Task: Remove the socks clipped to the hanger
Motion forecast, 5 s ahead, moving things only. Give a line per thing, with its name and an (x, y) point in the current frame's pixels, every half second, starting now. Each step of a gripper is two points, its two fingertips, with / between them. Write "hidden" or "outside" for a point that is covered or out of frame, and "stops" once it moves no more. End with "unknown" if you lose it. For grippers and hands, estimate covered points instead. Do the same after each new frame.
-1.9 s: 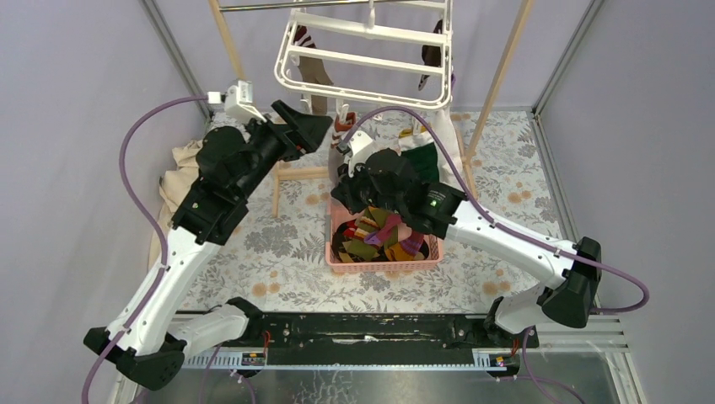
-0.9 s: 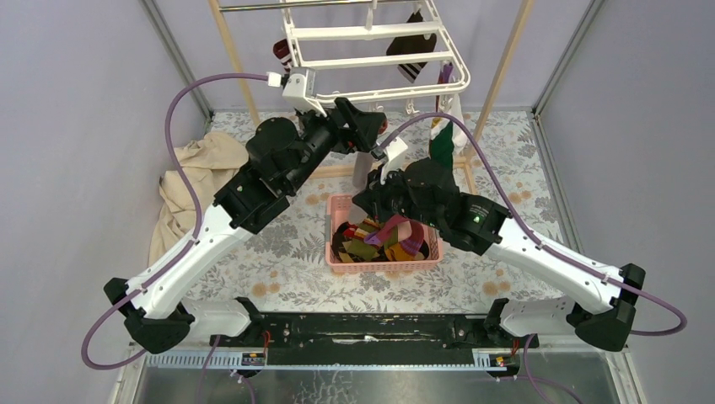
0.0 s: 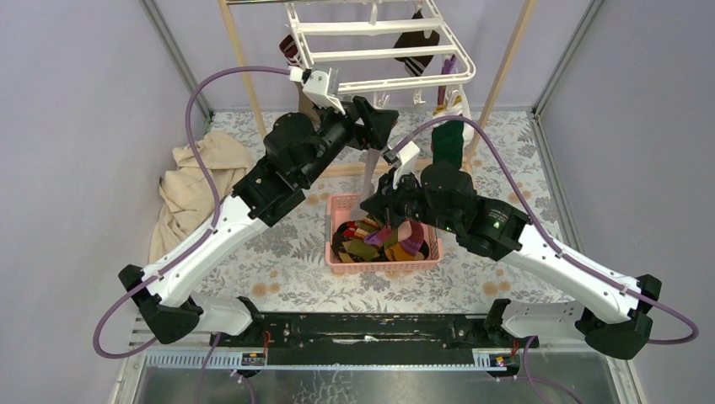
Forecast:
grey sock with red striped cuff: (372, 170) (376, 167) (381, 167) (382, 168) (381, 169) (380, 169) (380, 197) (380, 247) (386, 251) (387, 254) (397, 230)
green sock with white and yellow cuff: (448, 134) (439, 129) (445, 132) (443, 134) (440, 132) (439, 136) (437, 138) (432, 142) (423, 154) (404, 154) (417, 153)
white sock: (464, 118) (454, 115) (459, 115) (459, 116) (450, 115) (455, 117) (455, 119) (449, 122) (452, 134) (433, 134) (445, 132)
robot's left gripper: (369, 105)/(396, 110) (374, 99)/(398, 104) (376, 104)/(397, 108) (378, 107)/(391, 109) (368, 104)/(396, 108) (362, 100)/(393, 101) (370, 96)/(386, 96) (372, 95)/(380, 95) (353, 102)/(385, 105) (336, 119)/(368, 122) (314, 140)/(345, 143)
robot's right gripper: (362, 204)/(362, 204) (365, 205)/(365, 205) (369, 212)/(369, 212) (370, 215)/(370, 215) (371, 216)/(371, 216) (369, 216)/(369, 216) (370, 216)/(370, 216) (376, 225)/(376, 225) (380, 234)/(380, 234) (382, 232)/(382, 232) (391, 201)/(391, 201)

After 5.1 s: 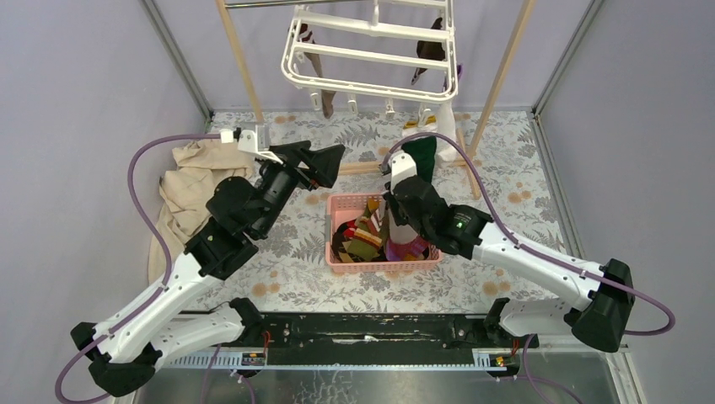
grey sock with red striped cuff: (399, 227) (407, 221) stops
green sock with white and yellow cuff: (419, 153) (413, 152) (418, 152) (412, 153) (415, 153) (420, 156) (418, 162) (412, 168) (407, 168) (404, 162) (397, 157)
robot's left gripper: (312, 142)/(343, 145) (313, 148)/(343, 151) (316, 156)/(346, 159) (315, 162)/(345, 165) (316, 164)/(346, 166) (329, 168)/(358, 172) (358, 179)/(382, 189) (379, 174)/(396, 190) (394, 182)/(399, 188) (395, 182)/(395, 182) (383, 167)/(383, 167)
robot's right gripper: (394, 199)/(394, 199) (403, 230)/(412, 225) (407, 211)/(432, 204) (428, 167)/(448, 167) (414, 159)/(425, 156) (420, 158)/(420, 158) (419, 165)/(420, 165) (413, 173)/(413, 173) (407, 174)/(407, 174) (407, 174)/(407, 172) (408, 169)/(411, 164)

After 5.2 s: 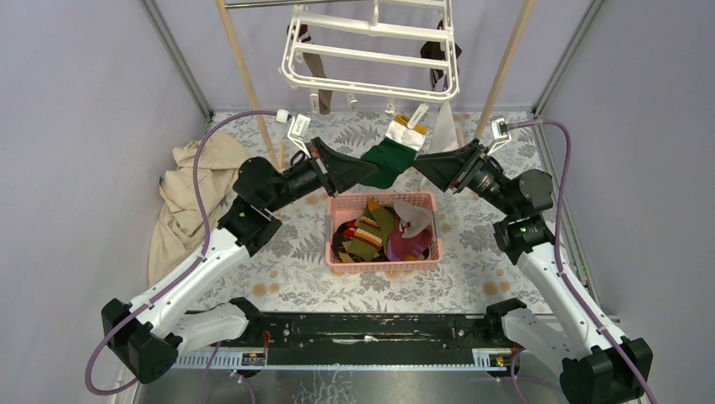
green sock with white and yellow cuff: (394, 154) (394, 156) (394, 158) (394, 160) (395, 160) (395, 161) (394, 163) (388, 171) (379, 188) (371, 203) (366, 211)
white sock: (445, 132) (442, 135) (439, 139) (437, 143) (434, 144) (431, 145) (429, 146) (430, 145) (429, 144) stops
robot's left gripper: (377, 165)/(377, 165) (374, 164)/(374, 164) (376, 164)/(376, 164) (379, 165)/(379, 165) (382, 166)/(382, 166) (383, 166)/(383, 166) (383, 166)/(383, 166) (383, 166)/(383, 166) (371, 179)/(371, 179) (374, 192)/(374, 192) (369, 197)/(369, 197)
robot's right gripper: (415, 160)/(419, 155) (420, 135)/(428, 131) (421, 116)/(430, 114) (422, 107)/(429, 106) (418, 109)/(422, 107) (417, 106)/(421, 105) (413, 108)/(418, 106) (413, 108)/(416, 107) (413, 108)/(416, 107) (413, 122)/(421, 120) (417, 148)/(430, 145)

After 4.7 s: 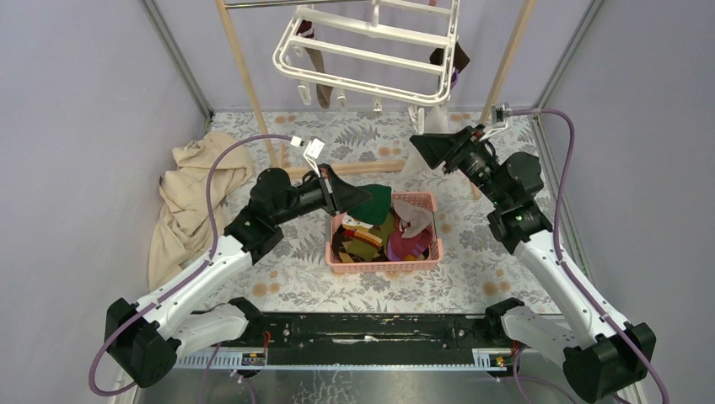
green sock with white and yellow cuff: (369, 208) (363, 213) (359, 218) stops
white sock: (426, 144) (422, 145) (419, 146) (420, 145) (425, 144) (436, 142) (441, 143) (436, 149) (424, 163) (421, 171) (415, 165)
robot's left gripper: (372, 193)/(372, 193) (366, 202)/(366, 202) (349, 209)/(368, 210) (341, 201)/(366, 202) (339, 200)/(364, 202) (348, 196)/(373, 200) (374, 182)/(399, 190) (416, 162)/(444, 173) (435, 139)/(469, 151) (411, 112)/(447, 119) (385, 99)/(420, 103)
robot's right gripper: (412, 136)/(424, 134) (422, 157)/(437, 155) (429, 160)/(447, 161) (451, 149)/(469, 153) (451, 147)/(464, 148) (444, 149)/(445, 149) (449, 156)/(449, 156) (434, 163)/(434, 163) (426, 168)/(426, 168) (426, 171)/(426, 171) (413, 174)/(413, 174)

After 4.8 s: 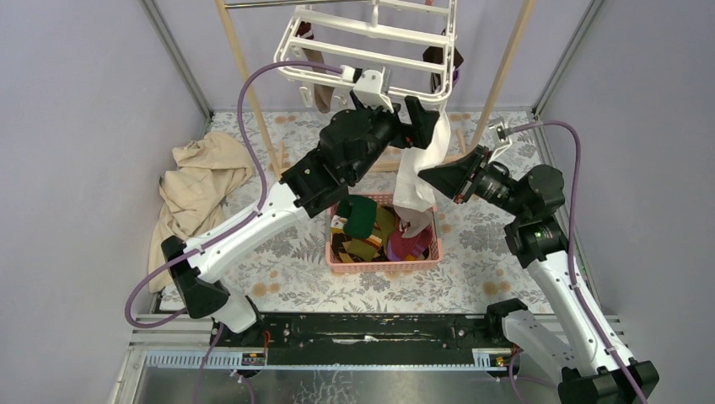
white clip hanger: (368, 51) (368, 46) (366, 41) (358, 39) (349, 38) (338, 42) (341, 43) stops
white sock: (421, 166) (402, 161) (389, 158) (383, 155) (382, 157) (386, 164) (390, 161) (385, 160) (382, 165) (379, 163) (378, 152)
robot's left gripper: (398, 103)/(433, 108) (362, 97)/(396, 99) (330, 91)/(362, 91) (307, 83)/(338, 80) (316, 87)/(345, 86) (320, 113)/(345, 111) (346, 132)/(368, 137) (359, 178)/(380, 187) (368, 182)/(384, 197) (375, 187)/(379, 190) (368, 158)/(372, 161)
robot's right gripper: (420, 171)/(420, 171) (400, 180)/(400, 180) (379, 183)/(379, 183) (377, 183)/(377, 183) (382, 183)/(382, 183) (384, 182)/(384, 182) (384, 180)/(384, 180) (378, 177)/(378, 177) (375, 175)/(375, 175) (375, 173)/(375, 173) (388, 163)/(403, 158)

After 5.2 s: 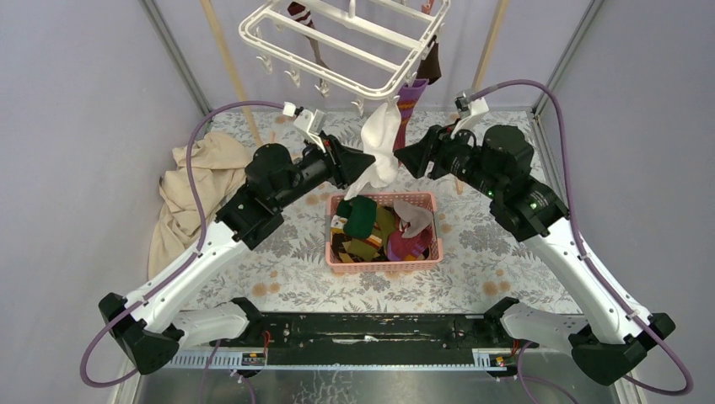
white sock: (378, 147) (388, 144) (400, 137) (413, 135) (396, 139) (413, 130) (408, 135) (409, 139) (406, 144) (401, 149) (400, 151)
robot's left gripper: (370, 153)/(374, 156) (349, 134)/(349, 134) (342, 148)/(358, 152) (346, 165)/(363, 167) (346, 165)/(362, 167) (339, 166)/(361, 169) (332, 166)/(355, 169) (331, 166)/(353, 169) (343, 171)/(364, 176) (361, 170)/(374, 177) (364, 170)/(376, 177)
robot's right gripper: (396, 151)/(413, 146) (403, 136)/(415, 131) (399, 152)/(415, 146) (403, 170)/(422, 166) (392, 166)/(413, 163) (380, 156)/(401, 155) (389, 156)/(411, 157) (403, 155)/(403, 155) (391, 153)/(391, 153) (390, 158)/(390, 158) (385, 159)/(385, 159)

